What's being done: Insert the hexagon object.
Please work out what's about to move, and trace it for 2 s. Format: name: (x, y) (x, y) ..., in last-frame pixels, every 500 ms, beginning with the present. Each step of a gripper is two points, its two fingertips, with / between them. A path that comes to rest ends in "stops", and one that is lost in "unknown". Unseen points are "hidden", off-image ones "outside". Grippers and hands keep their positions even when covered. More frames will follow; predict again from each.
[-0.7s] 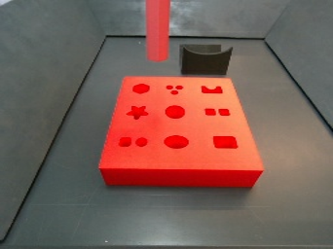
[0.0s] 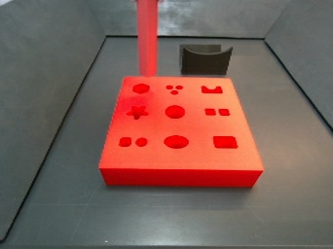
red hexagonal peg: (148, 29) (146, 38) (142, 47) (137, 53) (135, 57)
robot gripper: (135, 1)/(161, 2) (133, 16)/(159, 18) (129, 28)/(153, 29) (123, 35)/(146, 35) (121, 40)/(145, 40)

